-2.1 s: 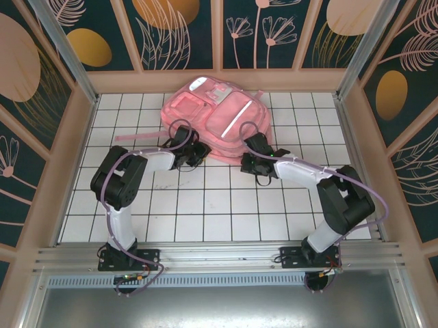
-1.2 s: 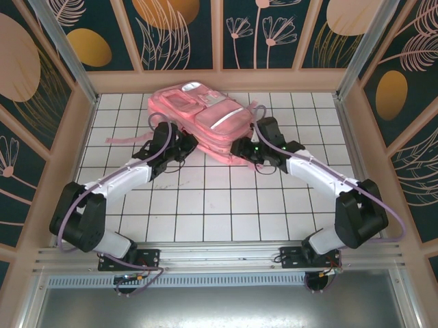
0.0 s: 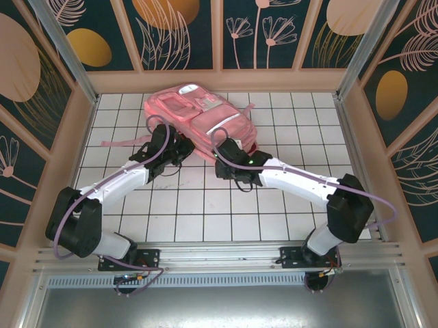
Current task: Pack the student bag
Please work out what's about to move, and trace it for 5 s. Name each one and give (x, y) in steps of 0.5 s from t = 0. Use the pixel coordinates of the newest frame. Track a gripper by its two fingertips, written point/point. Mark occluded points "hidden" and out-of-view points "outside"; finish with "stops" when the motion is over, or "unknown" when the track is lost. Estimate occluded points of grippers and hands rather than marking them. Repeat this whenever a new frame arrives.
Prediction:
pink backpack: (203, 124) (202, 126) (201, 127) (199, 128) (206, 128) (235, 131) (233, 131) (233, 131) (233, 131) (233, 129) (232, 127)
robot's left gripper: (192, 145)/(192, 145) (192, 145)/(192, 145) (190, 146)/(191, 146) (183, 150)/(183, 150) (189, 153)/(191, 152) (183, 147)/(195, 139) (188, 161)/(197, 151) (196, 163)/(202, 155) (200, 164)/(204, 158) (202, 160)/(202, 160) (193, 149)/(193, 149)
robot's right gripper: (221, 168)/(231, 167) (226, 167)/(230, 167) (230, 165)/(230, 165) (245, 164)/(246, 165) (241, 172)/(241, 172) (217, 184)/(217, 184) (211, 181)/(211, 181) (211, 180)/(211, 180) (210, 180)/(211, 180) (211, 179)/(211, 179) (230, 177)/(230, 177)

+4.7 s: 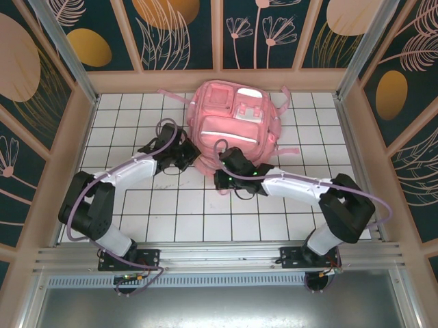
pink backpack: (233, 128) (231, 127) (227, 127) (223, 127) (220, 127) (220, 127) (220, 127) (219, 127) (222, 135) (225, 145) (226, 153)
robot's left gripper: (199, 154)/(199, 154) (191, 148)/(191, 148) (184, 139)/(189, 135) (168, 148)/(176, 137) (175, 156)/(181, 148) (180, 153)/(180, 152) (179, 149)/(179, 149) (178, 148)/(179, 148) (193, 163)/(193, 163) (215, 193)/(216, 192) (215, 200)/(228, 202)
robot's right gripper: (217, 179)/(218, 179) (238, 174)/(238, 174) (231, 174)/(232, 174) (190, 172)/(190, 172) (190, 172)/(190, 172) (196, 176)/(196, 176) (214, 174)/(214, 174) (241, 171)/(242, 171) (240, 162)/(254, 166) (279, 149)/(293, 158) (278, 143)/(297, 156)

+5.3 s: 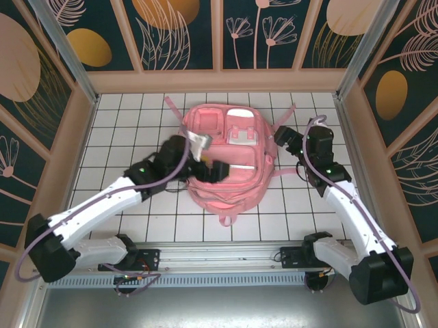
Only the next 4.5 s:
robot's left gripper: (209, 161)/(229, 167) (139, 134)/(165, 136) (116, 156)/(140, 151) (119, 149)/(143, 146) stops
robot's right gripper: (281, 131)/(302, 141) (299, 131)/(325, 136) (307, 159)/(330, 165) (297, 152)/(319, 155) (295, 146)/(318, 149) stops

